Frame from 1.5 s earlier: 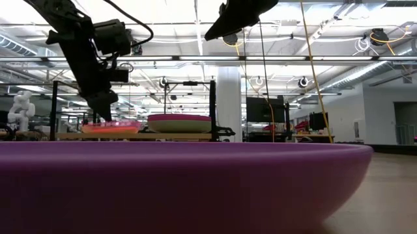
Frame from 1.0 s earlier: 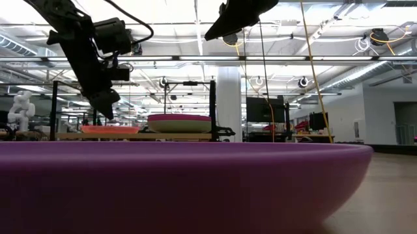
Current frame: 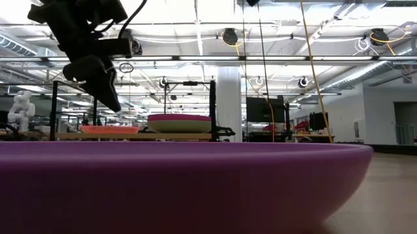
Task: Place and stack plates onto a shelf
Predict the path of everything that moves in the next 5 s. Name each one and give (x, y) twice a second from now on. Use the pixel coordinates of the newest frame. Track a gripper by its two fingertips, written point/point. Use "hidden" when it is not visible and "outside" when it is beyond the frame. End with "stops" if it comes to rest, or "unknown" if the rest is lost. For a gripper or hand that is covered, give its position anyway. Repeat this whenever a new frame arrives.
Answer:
purple plate: (143, 186) (143, 186) (143, 186) (143, 186) (139, 185) (141, 137) (164, 64) (172, 54) (175, 46) (165, 52) (166, 82)
robot's left gripper: (119, 110)/(118, 111) (114, 107)/(113, 108) (107, 105)/(106, 104) (109, 103)/(108, 102) (110, 103)/(108, 102) (110, 102)/(107, 102) (102, 107)/(99, 108) (106, 79)/(103, 79) (101, 75)/(97, 74) stops
robot's right gripper: outside (256, 47)/(244, 52) (280, 85)/(250, 84) (310, 110)/(274, 102) (271, 153)/(263, 150) (221, 119)/(220, 119) (217, 75)/(216, 75) (217, 66)/(217, 66) (202, 54)/(202, 54) (184, 61)/(184, 61) (184, 91)/(184, 91)

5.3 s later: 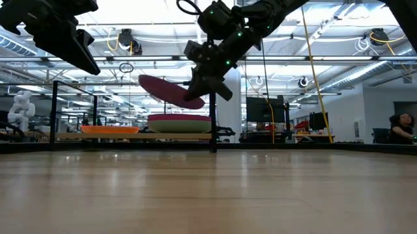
purple plate: (171, 92) (177, 100) (177, 100) (180, 109) (182, 115) stops
robot's left gripper: (99, 74)/(95, 73) (99, 74)/(95, 73) (97, 80)/(93, 80) (97, 80)/(93, 80) (90, 79)/(86, 78) (44, 59)/(34, 53) outside outside outside outside outside
robot's right gripper: (189, 98)/(189, 98) (194, 102)/(194, 102) (194, 102)/(194, 102) (193, 102)/(192, 99) (187, 77)/(186, 73) (196, 59)/(196, 60) (203, 36)/(200, 39) (201, 27)/(196, 30) (199, 32)/(195, 34) stops

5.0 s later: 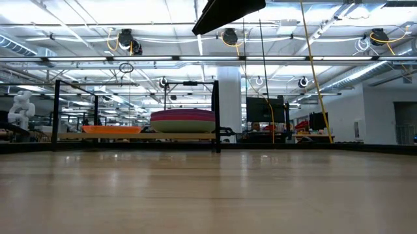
translucent green plate: hidden (1, 162) (20, 121) (112, 53) (140, 24) (140, 32) (130, 49) (119, 69) (111, 84) (109, 97) (110, 114)
robot's left gripper: outside outside outside (44, 68)/(44, 68) (108, 24)/(108, 24) (121, 30)/(121, 30) (118, 48)/(118, 48) (111, 69)/(111, 69) (105, 83)/(105, 83) (105, 93)/(105, 93) (107, 113)/(107, 113)
robot's right gripper: (198, 31)/(195, 34) (198, 31)/(195, 34) (198, 32)/(195, 34) (215, 32)/(212, 34) (234, 14)/(231, 18) (236, 12)/(234, 17) stops

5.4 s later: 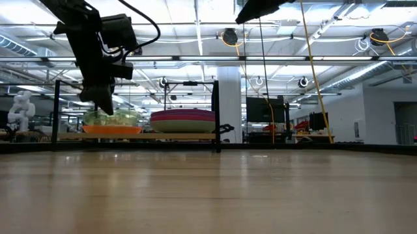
translucent green plate: (112, 119) (112, 123) (112, 127) stops
robot's left gripper: (111, 114)/(111, 114) (114, 112)/(114, 116) (117, 97)/(118, 100) (112, 56)/(112, 55) (95, 49)/(95, 49) (86, 50)/(86, 50) (81, 62)/(80, 62) (85, 48)/(85, 48) (93, 47)/(93, 47) (90, 40)/(90, 39) (86, 43)/(85, 43)
robot's right gripper: (236, 20)/(234, 24) (233, 21)/(231, 25) (230, 19)/(228, 23) (225, 20)/(224, 21) (249, 35)/(249, 35) (285, 46)/(285, 46) (301, 63)/(301, 63) (308, 65)/(308, 65) (308, 66)/(308, 66) (311, 76)/(311, 76) (312, 74)/(312, 74)

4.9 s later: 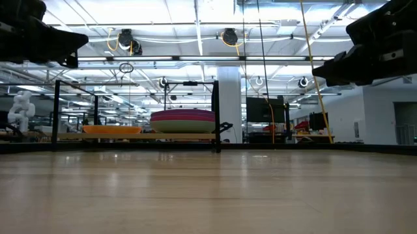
robot's left gripper: (86, 39)/(86, 39) (85, 44)/(85, 44) (85, 44)/(85, 44) (85, 45)/(85, 45) (83, 44)/(83, 44) (84, 47)/(84, 47) (86, 48)/(86, 48) (87, 43)/(86, 43) stops
robot's right gripper: (312, 78)/(312, 78) (316, 66)/(316, 66) (324, 57)/(324, 57) stops

